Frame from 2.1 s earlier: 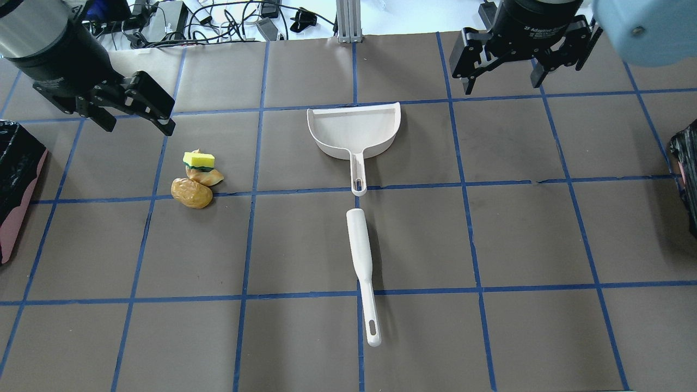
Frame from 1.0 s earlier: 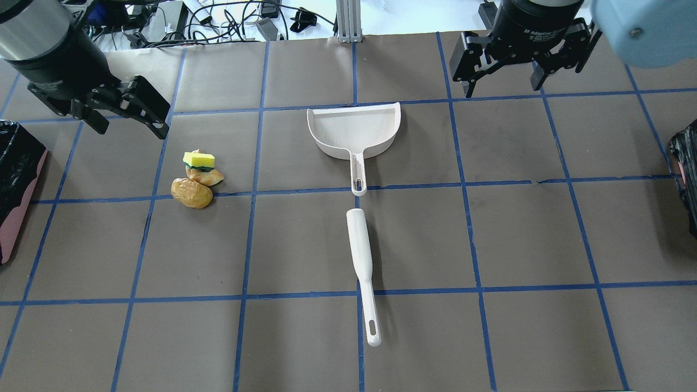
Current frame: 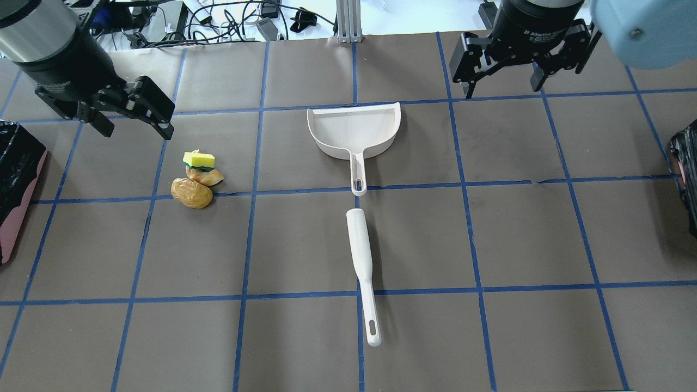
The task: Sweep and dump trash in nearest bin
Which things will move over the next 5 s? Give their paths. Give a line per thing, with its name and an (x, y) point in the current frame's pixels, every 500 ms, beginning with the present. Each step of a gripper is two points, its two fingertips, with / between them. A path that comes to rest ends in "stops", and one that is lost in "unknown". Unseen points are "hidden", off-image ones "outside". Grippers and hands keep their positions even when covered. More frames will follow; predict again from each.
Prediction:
white hand brush: (363, 271) (363, 271) (363, 271) (363, 271) (363, 271) (363, 271) (362, 272) (363, 274) (363, 276) (370, 277) (378, 278)
robot's left gripper: (114, 133)/(170, 136) (118, 137)/(173, 138) (122, 136)/(177, 135) (138, 121)/(189, 120) (193, 105)/(240, 103) (254, 96)/(298, 92) (296, 116)/(337, 112) (323, 135)/(363, 132) (330, 161)/(368, 160) (337, 169)/(373, 169) (347, 172)/(363, 172)
robot's right gripper: (469, 93)/(532, 87) (446, 117)/(505, 110) (366, 203)/(421, 194) (346, 274)/(395, 266) (350, 306)/(395, 299) (349, 316)/(386, 310) (359, 319)/(376, 316) (362, 320)/(375, 319) (362, 321)/(376, 321) (354, 323)/(367, 327) (349, 314)/(359, 322)

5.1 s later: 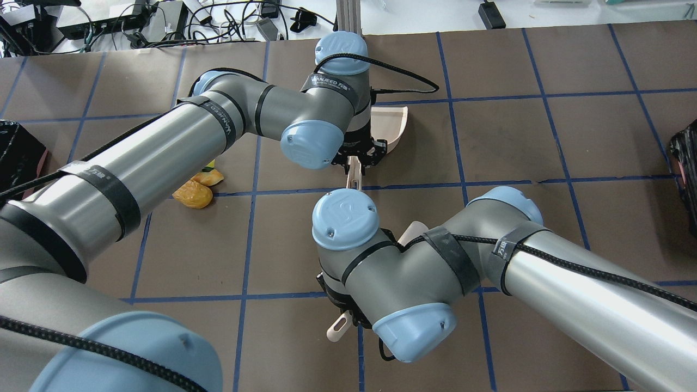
white dustpan: (359, 137) (359, 135) (333, 124) (291, 109) (244, 108) (205, 121) (170, 140) (145, 156) (121, 171) (120, 177) (125, 179)
white hand brush: (379, 279) (378, 275) (377, 272) (377, 271) (373, 267) (369, 263) (355, 254) (326, 236) (297, 218) (248, 221) (218, 221)
robot's left gripper: (347, 172)/(363, 172) (347, 172)/(361, 173) (321, 157)/(335, 159) (250, 138)/(263, 142) (193, 130)/(204, 137) (146, 135)/(153, 145) (84, 147)/(83, 159) (53, 153)/(48, 166) (44, 154)/(39, 167) (50, 162)/(46, 174) (56, 163)/(52, 175)
robot's right gripper: (348, 312)/(358, 321) (346, 305)/(355, 315) (345, 304)/(354, 314) (344, 303)/(353, 312) (340, 298)/(349, 308) (336, 294)/(345, 304) (336, 293)/(345, 302) (318, 268)/(327, 277) (270, 241)/(277, 250) (211, 245)/(219, 254) (185, 246)/(192, 255)

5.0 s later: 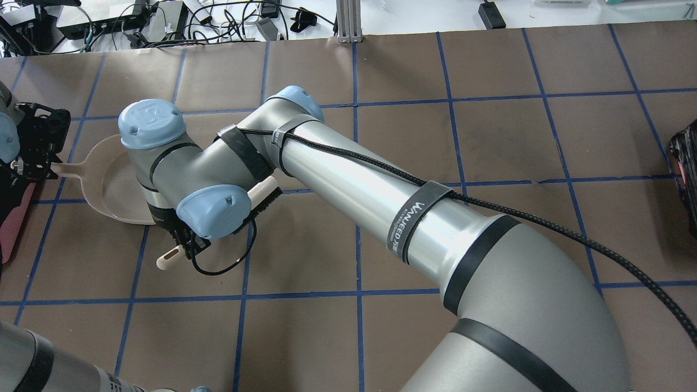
white hand brush: (220, 221) (201, 223) (182, 222) (162, 220) (147, 219) (165, 222) (196, 202) (211, 178) (206, 176) (185, 175) (164, 180)
round brown bread roll: hidden hidden hidden hidden hidden hidden hidden (142, 176) (141, 172) (134, 172) (122, 178)
robot's left gripper: (55, 163)/(52, 175) (59, 165)/(54, 177) (60, 167)/(55, 179) (64, 169)/(59, 180) (67, 171)/(62, 183) (67, 172)/(63, 183) (67, 171)/(63, 183) (66, 169)/(61, 181) stops
robot's right gripper: (187, 247)/(194, 255) (167, 252)/(175, 259) (164, 254)/(174, 260) (154, 251)/(166, 254) (139, 262)/(153, 262) (144, 260)/(157, 262) (172, 231)/(181, 237) (181, 200)/(189, 207) (188, 212)/(199, 215) (185, 214)/(197, 213) (176, 225)/(188, 221)

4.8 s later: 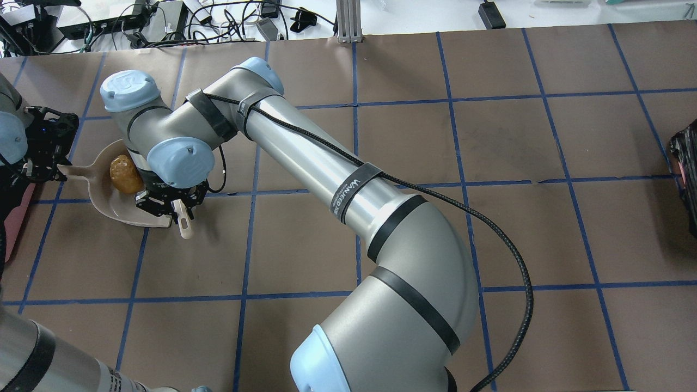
white dustpan: (127, 180) (127, 180) (127, 180) (127, 180) (131, 177) (113, 170) (54, 161) (9, 149) (3, 144) hidden hidden
white hand brush: (169, 176) (155, 185) (162, 182) (195, 166) (243, 172) (309, 207) (356, 249) (360, 259) (360, 261) (356, 263) (355, 264)
yellow-green sponge: hidden (113, 172) (125, 189) (135, 202) (136, 200) (118, 193) (58, 184) (10, 175) hidden hidden hidden
round brown bread roll: (125, 174) (117, 185) (114, 188) (115, 186) (116, 183) (97, 175) (39, 166) hidden hidden hidden hidden
pale croissant: hidden hidden (148, 172) (148, 172) (149, 169) (133, 160) (80, 151) (25, 137) (2, 123) hidden hidden
robot's left gripper: (66, 165)/(61, 177) (66, 166)/(62, 178) (66, 166)/(62, 178) (67, 166)/(62, 178) (69, 163)/(65, 175) (51, 154)/(46, 167) outside outside outside outside outside
robot's right gripper: (180, 220)/(192, 216) (174, 231)/(185, 225) (184, 228)/(196, 222) (212, 214)/(225, 209) (247, 217)/(261, 216) (308, 252)/(321, 251) (354, 293)/(368, 292) (360, 303)/(373, 302) (358, 305)/(372, 304) (353, 300)/(373, 299) (346, 296)/(379, 294)

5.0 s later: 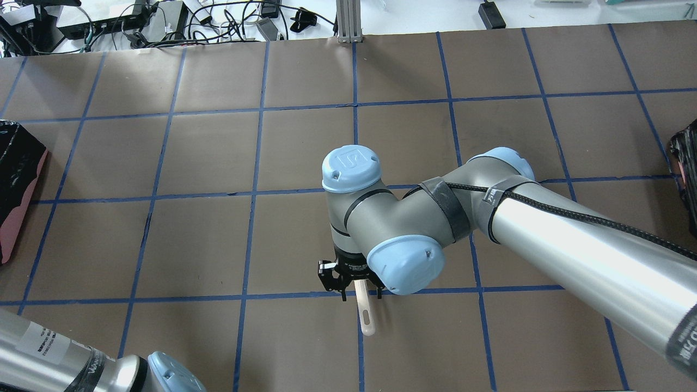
white dustpan: hidden hidden hidden hidden hidden hidden (1, 122) (20, 90) (68, 73) (128, 63) (198, 67)
robot's left gripper: outside outside outside outside outside outside outside outside outside/(1, 102) (67, 90)/(78, 100) (149, 92)/(162, 99)
robot's right gripper: (347, 296)/(379, 295) (344, 286)/(379, 284) (331, 216)/(378, 214) (331, 169)/(393, 169) (415, 113)/(480, 119) (477, 101)/(543, 102) (483, 81)/(547, 81) (480, 78)/(543, 78) stops

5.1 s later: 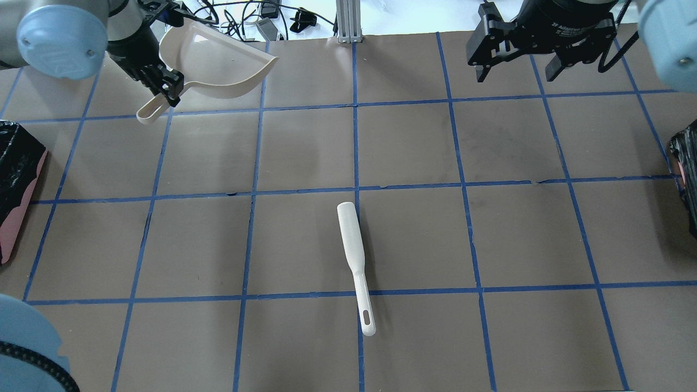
white dustpan: (211, 68) (254, 78) (296, 88) (318, 97) (341, 105) (352, 114) (351, 121) (351, 123) (352, 129) stops
robot's left gripper: (161, 96)/(175, 102) (217, 117)/(230, 121) (263, 115)/(277, 117) (300, 117)/(314, 117) (330, 130)/(344, 130) (341, 139)/(355, 139) (340, 147)/(354, 147) (341, 147)/(355, 147) (341, 149)/(357, 149) (331, 149)/(364, 149) (312, 136)/(353, 141)

